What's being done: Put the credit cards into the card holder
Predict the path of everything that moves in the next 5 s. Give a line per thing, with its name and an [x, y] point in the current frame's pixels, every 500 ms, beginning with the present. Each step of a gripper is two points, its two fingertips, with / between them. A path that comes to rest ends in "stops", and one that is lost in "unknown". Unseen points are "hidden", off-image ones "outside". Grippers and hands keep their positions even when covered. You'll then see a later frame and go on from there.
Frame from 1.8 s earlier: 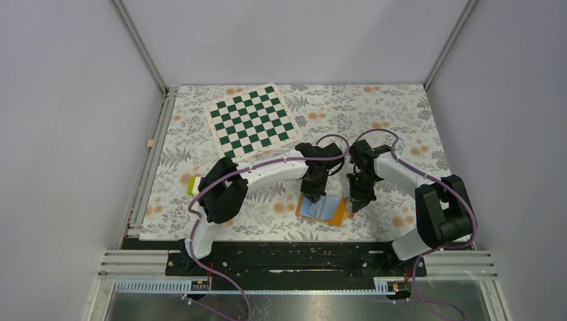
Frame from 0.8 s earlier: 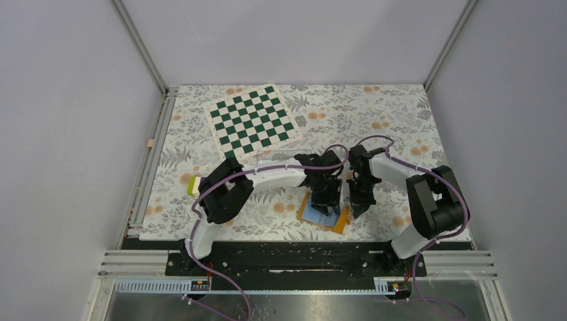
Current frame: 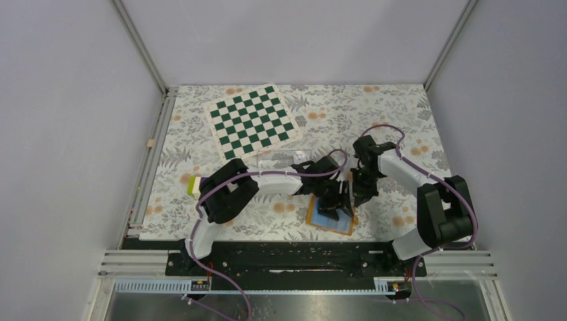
robot's left gripper: [339, 218]/[353, 216] [341, 218]/[353, 215] [322, 186]/[332, 182] [288, 156]/[297, 151] [288, 164]/[295, 161] [293, 166]/[295, 165] [300, 165]/[302, 165] stops
robot's right gripper: [356, 205]/[356, 205] [354, 202]/[354, 202] [345, 185]/[345, 185] [328, 160]/[329, 160] [312, 161]/[316, 163] stops

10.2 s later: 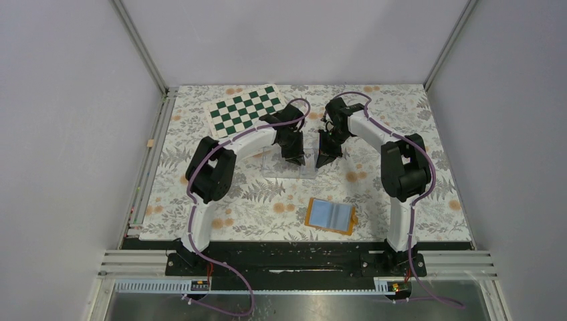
robot's left gripper: [301, 164]/[304, 163] [301, 165]/[304, 165] [301, 167]/[303, 167] [301, 166]/[303, 167] [303, 163]/[305, 163] [302, 164]/[305, 164] [310, 159]/[312, 158] [310, 162]/[311, 162] [304, 157]/[304, 157] [291, 158]/[291, 158] [295, 165]/[295, 165]
robot's right gripper: [317, 167]/[317, 167] [317, 167]/[317, 167] [317, 167]/[317, 167] [317, 167]/[317, 167] [317, 167]/[317, 167] [317, 167]/[317, 167] [317, 168]/[317, 168] [317, 168]/[317, 168] [313, 162]/[324, 165] [311, 158]/[322, 162] [305, 160]/[306, 165]

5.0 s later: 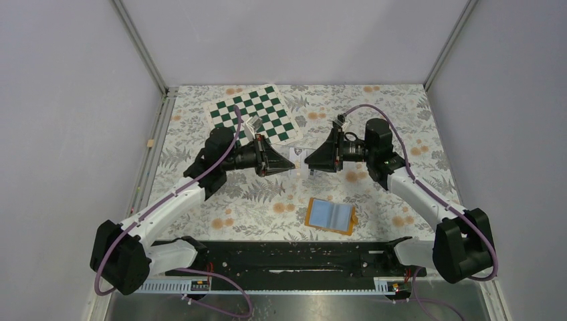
silver credit card: [299, 160] [300, 160] [300, 160] [306, 173] [325, 203] [340, 210] [342, 210] [337, 209] stops
robot's left gripper: [295, 165]/[295, 165] [296, 166]/[296, 166] [297, 168]/[297, 167] [293, 175]/[298, 168] [287, 194]/[294, 188] [299, 211]/[305, 207] [300, 212]/[305, 208] [300, 218]/[303, 216] stops
robot's right gripper: [305, 160]/[306, 165] [305, 165]/[305, 165] [302, 168]/[302, 168] [303, 176]/[303, 176] [331, 213]/[331, 213] [343, 213]/[343, 213] [344, 215]/[344, 215] [338, 209]/[338, 209] [332, 212]/[332, 212] [335, 212]/[335, 212] [337, 212]/[337, 212]

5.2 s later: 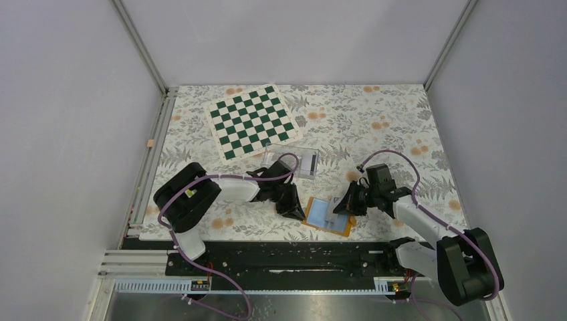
orange card holder with blue sleeves: [329, 217] [329, 217] [329, 217] [329, 217] [329, 217] [328, 217] [325, 215] [322, 212] [316, 211] stops
silver credit card: [333, 209] [330, 213] [332, 217] [332, 216] [330, 217] [329, 218] [326, 215] [322, 213] [316, 211] [308, 213] [303, 214]
robot's left gripper: [303, 218]/[305, 218] [303, 218]/[305, 218] [303, 218]/[304, 218] [304, 218]/[305, 218] [304, 218]/[305, 218] [303, 218]/[304, 218] [299, 215]/[300, 215] [291, 215]/[291, 214] stops
robot's right gripper: [334, 211]/[334, 211] [331, 214]/[331, 214] [333, 218]/[333, 218] [333, 216]/[333, 216] [331, 217]/[331, 217] [328, 219]/[328, 219] [326, 213]/[326, 213] [321, 212]/[324, 214] [310, 207]/[319, 210] [298, 210]/[310, 214] [292, 212]/[307, 215]

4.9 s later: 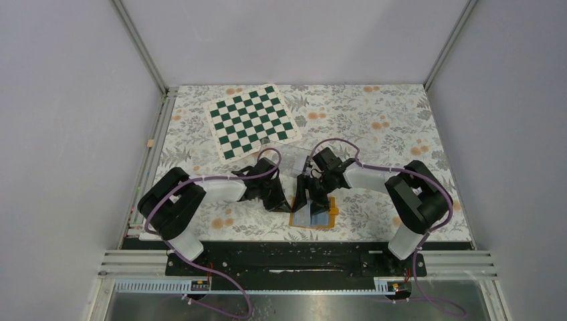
orange card holder with blue sleeves: [313, 212] [315, 214] [315, 215] [316, 215] [315, 216] [315, 216] [319, 218] [324, 221] stops
robot's left gripper: [291, 210]/[291, 210] [288, 213]/[292, 211] [296, 211]/[301, 209] [297, 213]/[302, 210] [304, 211]/[305, 210] [310, 206]/[313, 205] [325, 216]/[331, 214] [331, 217]/[340, 213] [339, 223]/[348, 219] [316, 187]/[324, 182] [280, 137]/[285, 134]
robot's right gripper: [292, 211]/[306, 215] [300, 214]/[318, 215] [314, 219]/[315, 219] [317, 222]/[317, 222] [317, 222]/[317, 222] [317, 212]/[323, 212] [334, 200]/[341, 201] [336, 196]/[344, 196] [336, 190]/[347, 191] [312, 161]/[325, 163] [306, 159]/[319, 163]

